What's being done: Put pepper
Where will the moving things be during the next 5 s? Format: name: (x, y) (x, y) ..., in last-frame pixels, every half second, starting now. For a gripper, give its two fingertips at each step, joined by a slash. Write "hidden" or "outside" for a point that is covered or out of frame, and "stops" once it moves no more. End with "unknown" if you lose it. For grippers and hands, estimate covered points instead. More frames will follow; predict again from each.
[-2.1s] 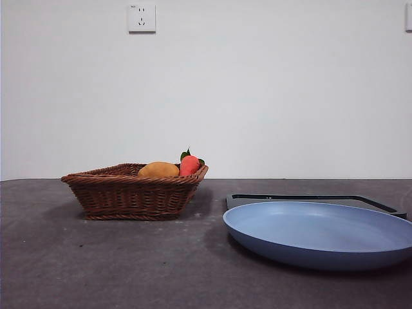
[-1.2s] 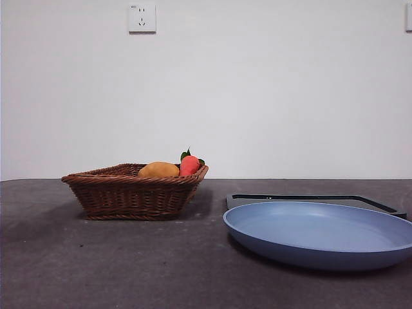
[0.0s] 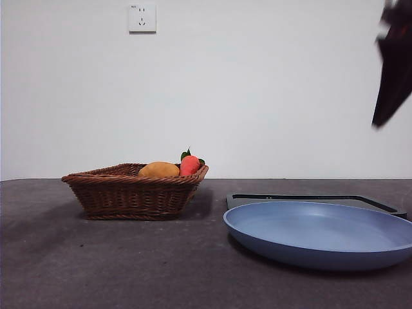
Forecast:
blue plate: (323, 235) (323, 235) (322, 229) (327, 173) (355, 89) (370, 68) (371, 70) (370, 69) (360, 90) (321, 145) (312, 143)
green pepper: hidden hidden hidden hidden hidden hidden hidden hidden (152, 127) (215, 48) (284, 107)
left gripper: outside outside outside outside (101, 116)/(138, 108) (127, 165)/(163, 164) (127, 196)/(163, 195) (132, 203)/(155, 201) (141, 140)/(161, 143) (202, 54)/(229, 48) (272, 114)/(300, 114)
right gripper: (375, 127)/(411, 129) (369, 205)/(406, 212) (380, 219)/(393, 227) (392, 161)/(396, 169) outside outside outside outside outside (387, 145)/(391, 151) (378, 143)/(382, 150)

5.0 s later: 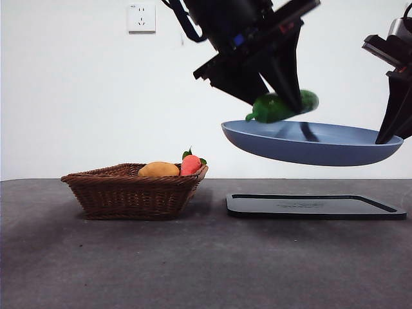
blue plate: (312, 143) (310, 145) (314, 147) (313, 160) (306, 181) (302, 196) stops
green pepper: (284, 106) (292, 131) (297, 133) (302, 151) (300, 177) (297, 192) stops
left gripper: (272, 113)/(299, 113) (275, 139)/(306, 140) (270, 72)/(300, 60) outside outside outside outside outside outside outside outside
right gripper: (378, 144)/(382, 150) (375, 142)/(380, 149) (382, 143)/(387, 150) (375, 156)/(380, 162) (359, 179)/(365, 183) (353, 186)/(362, 192) (350, 160)/(370, 168) outside outside outside outside

